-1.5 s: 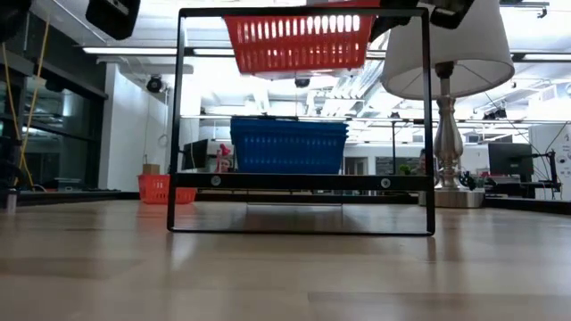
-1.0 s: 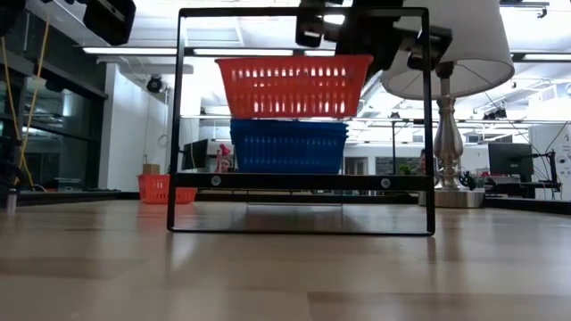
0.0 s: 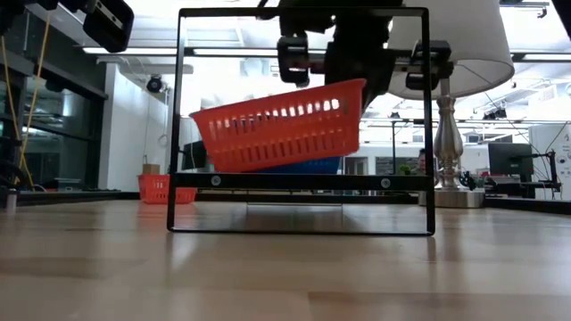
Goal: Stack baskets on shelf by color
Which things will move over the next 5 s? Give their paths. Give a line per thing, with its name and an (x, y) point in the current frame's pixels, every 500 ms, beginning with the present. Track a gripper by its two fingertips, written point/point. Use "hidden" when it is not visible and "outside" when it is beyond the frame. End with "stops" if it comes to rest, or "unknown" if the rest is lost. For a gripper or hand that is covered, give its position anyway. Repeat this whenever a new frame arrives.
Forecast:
red plastic basket: (281, 128) (275, 134) (269, 140) (268, 142) (268, 142) (268, 142) (267, 142) (266, 142) (268, 142) (269, 141) (273, 140)
robot's left gripper: outside outside outside outside (192, 121)/(192, 121) (200, 160)/(200, 160) (206, 153)/(206, 153) (190, 144)/(190, 144) (188, 147)/(188, 147) (200, 142)/(200, 142) (196, 116)/(196, 116)
robot's right gripper: (356, 117)/(356, 117) (348, 126)/(348, 126) (345, 122)/(329, 126) (356, 86)/(340, 88) (404, 131)/(404, 131) (390, 114)/(390, 114) (368, 100)/(368, 100) (372, 102)/(372, 102) (374, 103)/(374, 103) stops

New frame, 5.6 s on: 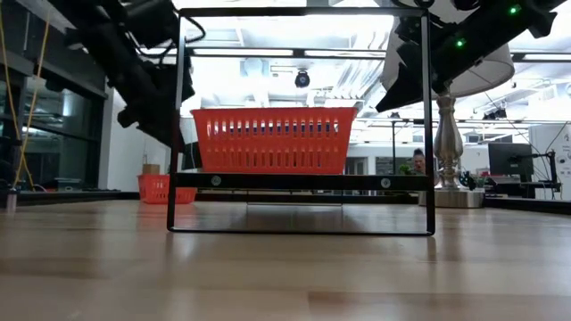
red plastic basket: (167, 188) (167, 188) (163, 188) (154, 188) (176, 142) (215, 45) (252, 53) (267, 86) (290, 86) (285, 102) (284, 106)
robot's left gripper: (183, 150)/(184, 149) (176, 148)/(185, 150) (162, 174)/(172, 181) (160, 179)/(164, 181) (176, 143)/(177, 143) (181, 17)/(180, 17) (198, 54)/(198, 55) (211, 79)/(211, 79) (224, 91)/(219, 93) (230, 92)/(220, 96) (204, 44)/(195, 48)
robot's right gripper: (377, 108)/(377, 108) (377, 109)/(377, 109) (376, 125)/(376, 125) (375, 139)/(375, 139) (375, 139)/(375, 139) (376, 124)/(376, 124) (375, 126)/(375, 126) (374, 126)/(374, 126) (375, 127)/(375, 127) (375, 128)/(375, 128) (367, 120)/(367, 120)

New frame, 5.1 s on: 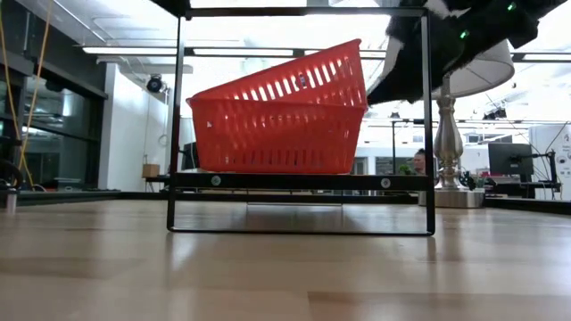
red plastic basket: (277, 136) (277, 136) (277, 136) (283, 137) (290, 138) stops
red plastic basket: (284, 106) (284, 106) (284, 106) (288, 116) (292, 125) (294, 131) stops
robot's left gripper: (194, 27)/(192, 28) (185, 95)/(185, 95) (173, 143)/(173, 143) (209, 156)/(209, 156) (220, 150)/(220, 150) (220, 145)/(220, 145) (153, 79)/(153, 79) outside outside outside outside
robot's right gripper: (364, 106)/(364, 106) (370, 62)/(370, 62) (358, 79)/(358, 79) (349, 82)/(349, 82) (354, 97)/(354, 97) (362, 98)/(362, 98) stops

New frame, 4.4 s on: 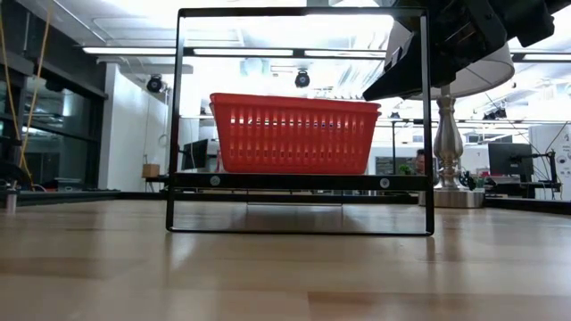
red plastic basket: (294, 138) (294, 138) (294, 138) (294, 138) (294, 138) (290, 139) (286, 139) stops
red plastic basket: (294, 131) (294, 131) (294, 131) (294, 131) (294, 131) (290, 131) (286, 132) stops
red plastic basket: hidden hidden hidden (132, 1) (268, 11) (273, 46) (279, 81) (281, 108) (282, 121) stops
robot's left gripper: outside outside outside outside (271, 21)/(271, 21) (279, 74)/(279, 74) (279, 89)/(279, 89) (286, 113)/(285, 113) (279, 95)/(278, 90) outside (197, 18)/(197, 18)
robot's right gripper: (365, 95)/(365, 95) (365, 96)/(365, 96) (365, 96)/(365, 96) (366, 98)/(366, 98) (388, 33)/(388, 33) (404, 50)/(404, 50) (402, 60)/(402, 60) (403, 62)/(403, 62) (404, 62)/(404, 62) (422, 105)/(422, 105) (406, 72)/(406, 72)

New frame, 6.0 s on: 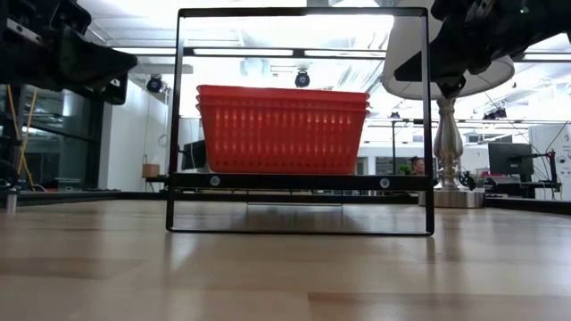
robot's right gripper: (395, 74)/(395, 74) (414, 57)/(414, 57) (429, 60)/(429, 60) (434, 81)/(434, 81) (447, 87)/(447, 87) (446, 91)/(446, 91) stops

